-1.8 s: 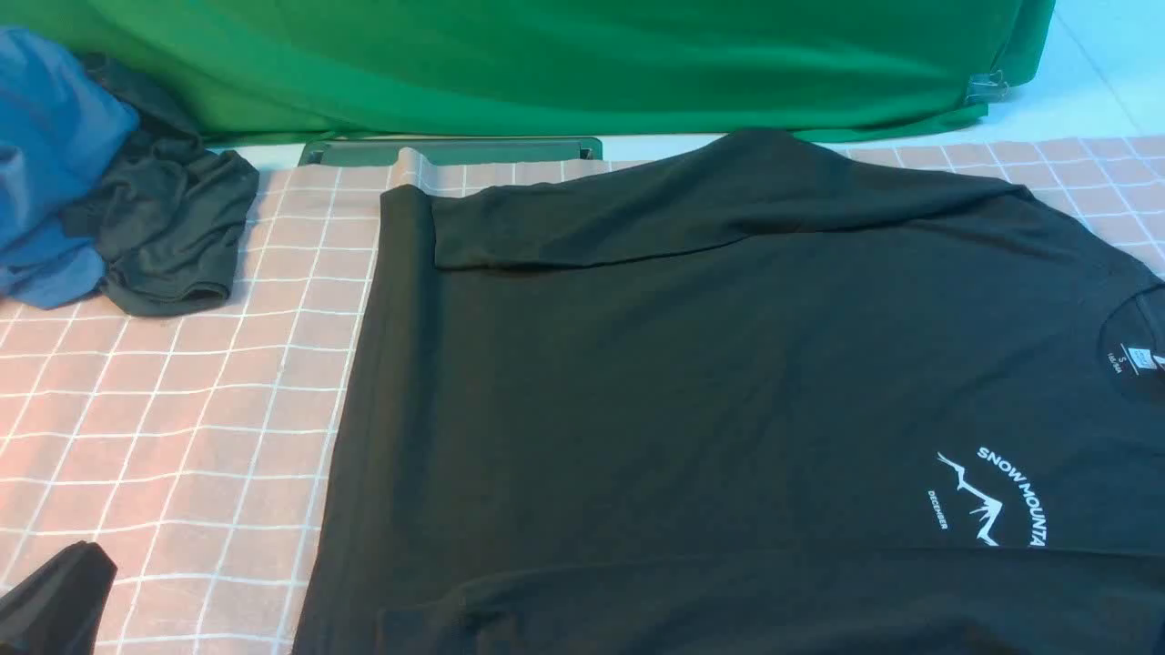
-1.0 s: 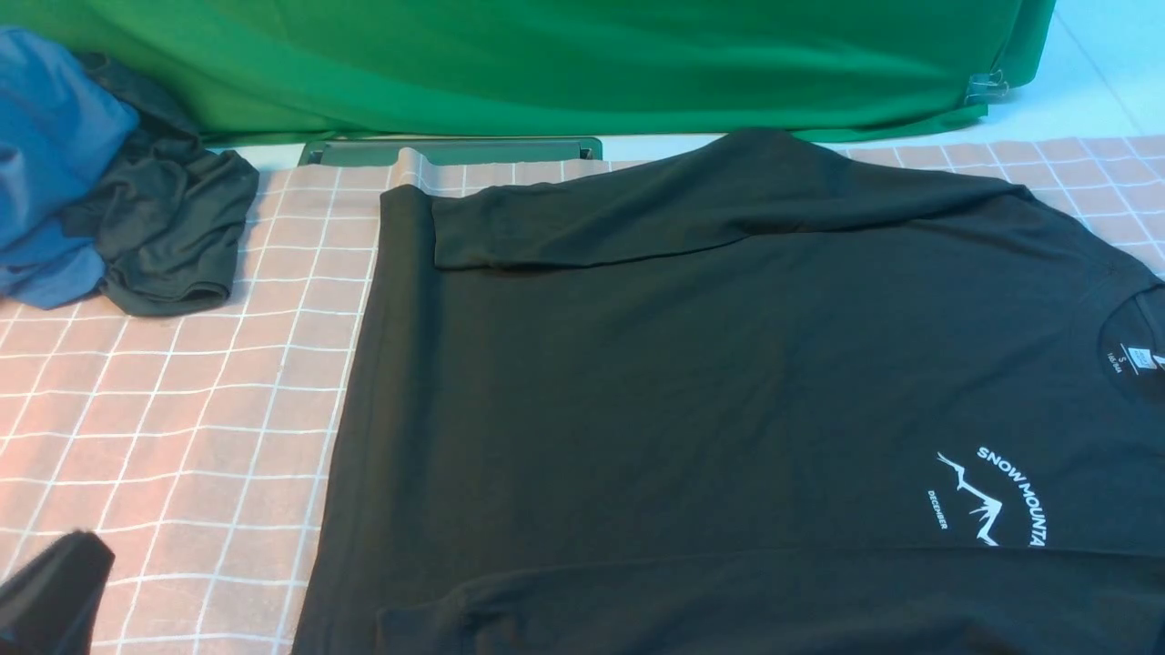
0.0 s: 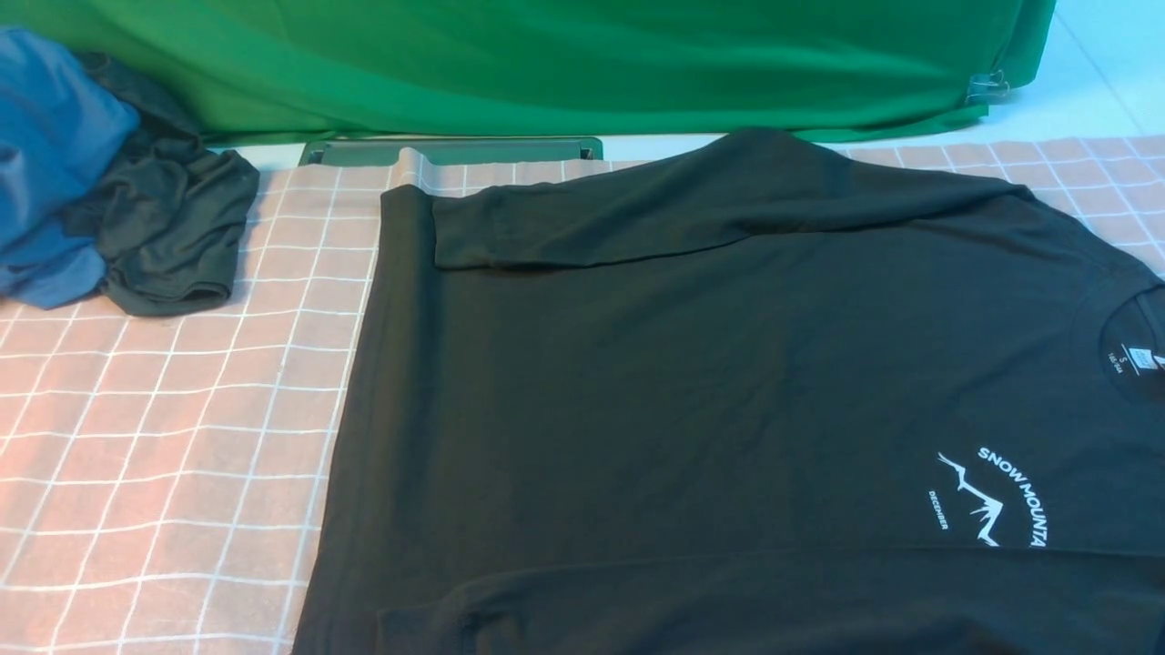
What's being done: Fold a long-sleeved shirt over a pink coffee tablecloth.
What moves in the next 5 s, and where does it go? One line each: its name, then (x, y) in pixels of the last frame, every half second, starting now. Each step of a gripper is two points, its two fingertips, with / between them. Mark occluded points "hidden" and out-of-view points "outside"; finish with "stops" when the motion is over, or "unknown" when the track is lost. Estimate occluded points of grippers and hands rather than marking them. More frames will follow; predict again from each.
robot's left gripper: outside (353, 523)/(355, 523) (366, 636)/(370, 636) (369, 616)/(441, 624) (409, 629)/(418, 631) (436, 487)/(444, 488) (401, 296)/(408, 296) (398, 280)/(404, 280) (395, 266)/(416, 268) (367, 168)/(417, 153) (436, 238)/(475, 226)
robot's right gripper: outside outside (1163, 432)/outside (1163, 430)/outside (1163, 430)/outside (1162, 432)/outside (1160, 432)/outside (1160, 432)/outside (1160, 435)/outside stops

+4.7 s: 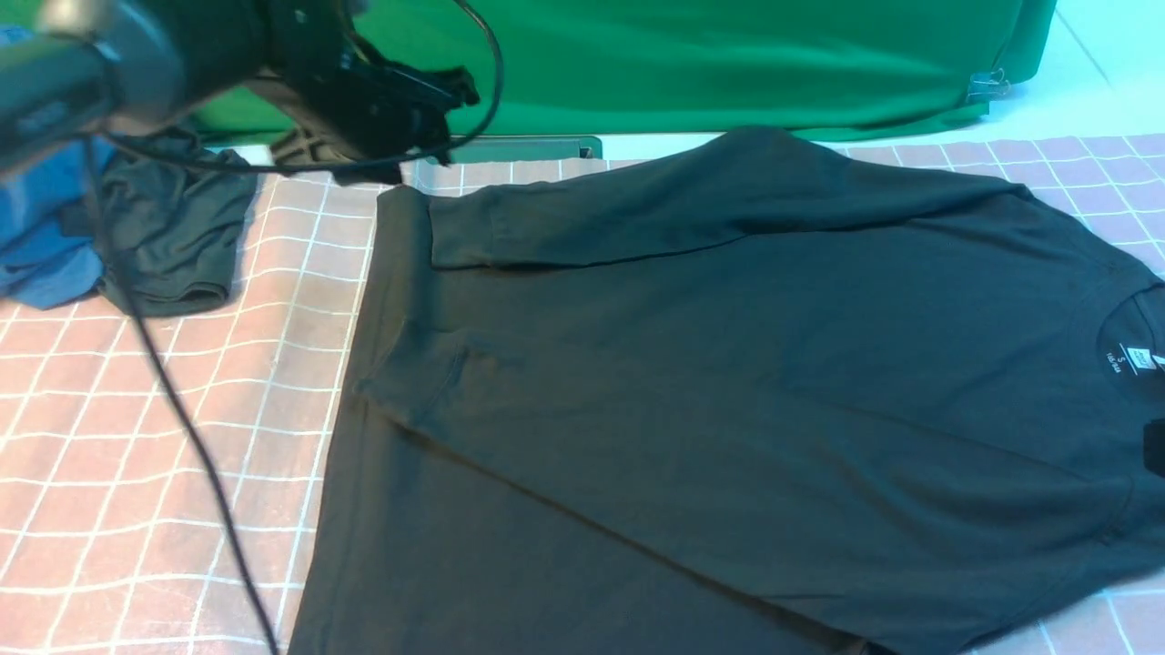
robot's left gripper: (404, 170)/(447, 155) (436, 252)/(475, 242) (427, 251)/(466, 243) (450, 247)/(457, 246) (412, 179)/(416, 178) (412, 281)/(416, 280) (393, 382)/(398, 381) (386, 435)/(405, 431) (350, 462)/(356, 461) outside outside
robot's right gripper: (1158, 444)/outside (1158, 444)/outside (1158, 443)/outside (1157, 444)/outside (1156, 446)/outside (1158, 430)/outside (1157, 429)/outside (1156, 426)/outside outside (1127, 446)/(1134, 445) (1120, 434)/(1126, 433)

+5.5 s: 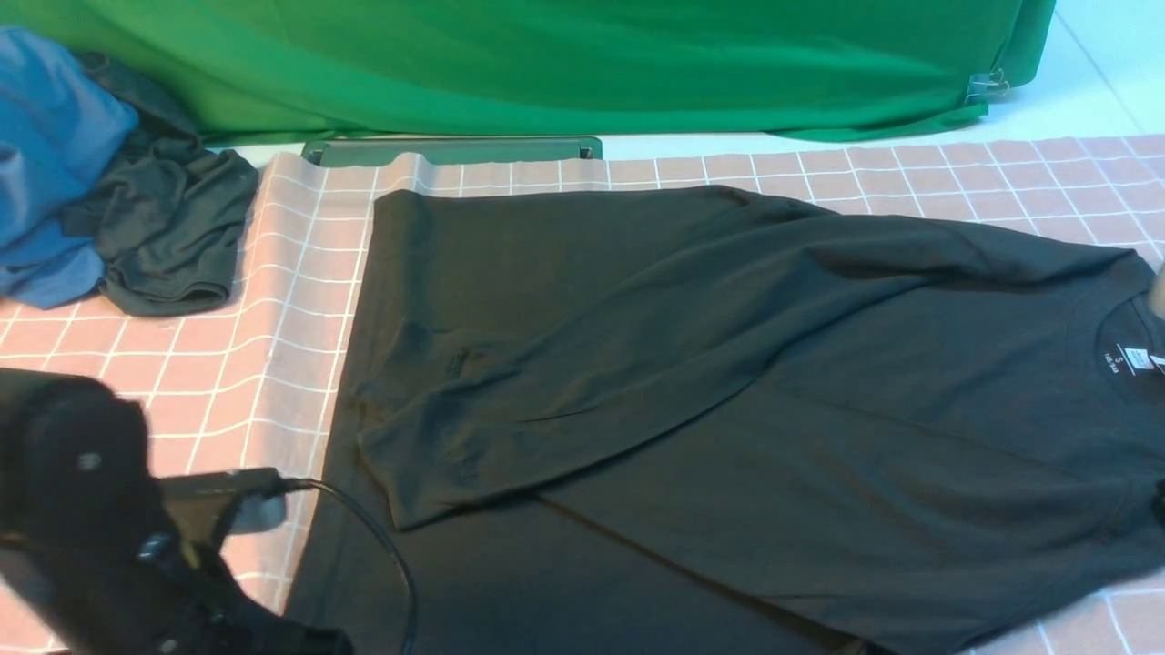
dark long-sleeved shirt: (726, 429) (719, 438) (719, 438) (722, 440) (730, 451) stops
robot's left gripper: outside outside outside outside outside outside (152, 571)/(210, 563) (272, 574)/(274, 573) outside outside outside
robot's right gripper: outside (1132, 573)/outside (1046, 588)/(1122, 579) (1074, 595)/(1082, 594) (1159, 630)/outside (1162, 650)/outside (1154, 630)/outside outside (1090, 503)/(1095, 502) (1085, 501)/(1090, 500) (1153, 577)/outside

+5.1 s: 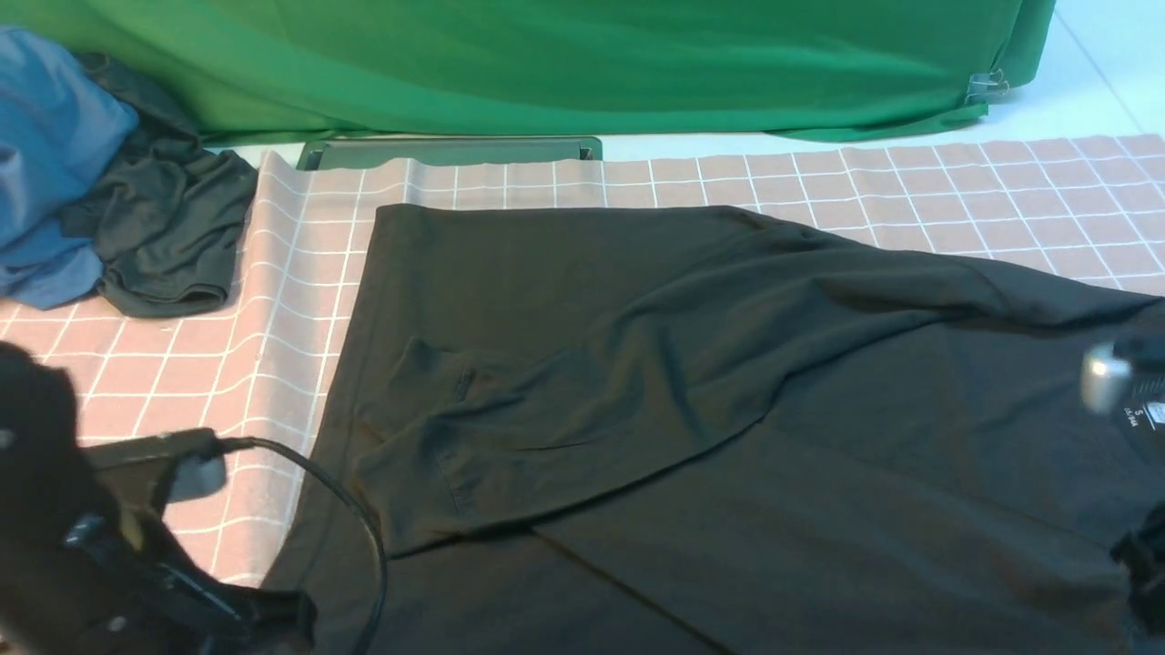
dark long-sleeved shirt: (732, 453) (732, 453) (732, 453) (722, 406) (718, 347) (719, 326) (719, 328) (719, 329) (712, 316) (704, 300) (709, 303)
robot's left gripper: outside outside outside (261, 417)/(263, 417) (303, 192)/(305, 191) (333, 209)/(335, 209) (335, 206)/(336, 205) (335, 206)/(336, 205) (322, 173)/(324, 172) (322, 182)/(324, 181) (316, 146)/(329, 136)
robot's right gripper: (1146, 613)/outside outside outside (1126, 460)/(1134, 459) (1043, 238)/(1051, 237) (964, 197)/(1017, 190) (817, 239)/(850, 206) (830, 251)/(833, 247) (827, 163)/(831, 160) (811, 194)/(815, 191) (796, 188)/(812, 181)

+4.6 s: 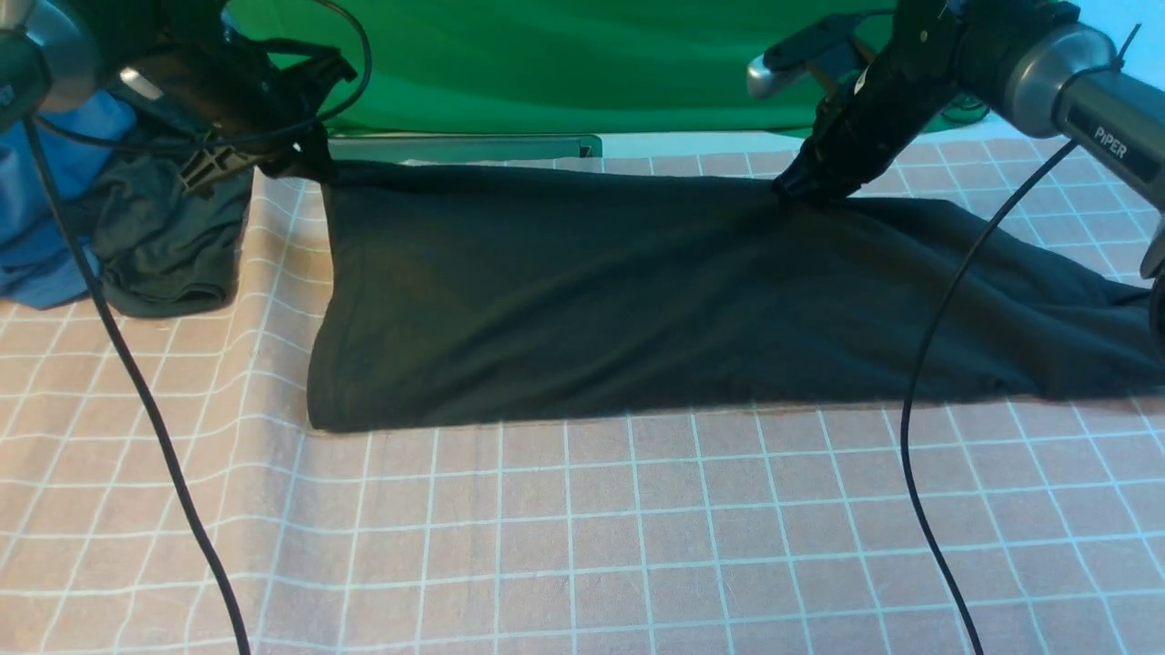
dark long-sleeved shirt: (703, 297) (710, 304) (714, 307) (714, 307) (714, 307) (714, 311) (708, 342) (695, 404) (682, 466) (672, 505) (669, 507)
robot's left gripper: (323, 167)/(324, 166) (311, 154)/(333, 138) (346, 244)/(348, 244) (328, 353)/(331, 352) (305, 413)/(389, 394) (351, 423)/(356, 422) (305, 375)/(310, 374) (310, 375)/(315, 375) (255, 439)/(261, 438) (203, 608)/(215, 606) (180, 494)/(245, 483)
robot's right gripper: (808, 194)/(812, 191) (791, 187)/(816, 175) (862, 135)/(866, 133) (983, 145)/(988, 144) (971, 149)/(976, 147) (997, 154)/(1001, 153) outside (1100, 355)/(1136, 363) outside outside (1107, 435)/(1159, 436)

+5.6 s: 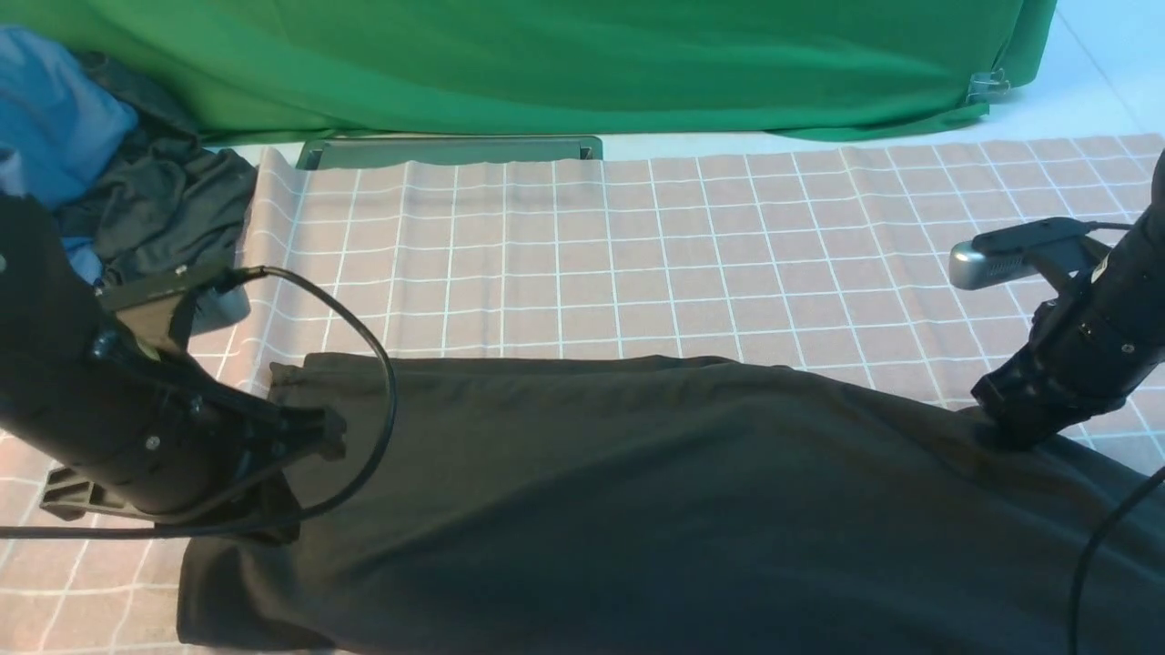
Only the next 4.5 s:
robot's left gripper: (285, 523)/(286, 522) (285, 523)/(287, 522) (288, 516)/(290, 516) (290, 515)/(292, 515) (290, 515)/(292, 515) (290, 520)/(292, 519) (294, 542)/(296, 541) (295, 547)/(297, 547) (295, 545)/(297, 545) (293, 555)/(295, 554)
robot's right gripper: (1011, 436)/(1019, 433) (1059, 407)/(1064, 406) (989, 455)/(1031, 443) (1027, 448)/(1032, 447) (1054, 399)/(1059, 397) (1118, 398)/outside outside outside outside outside

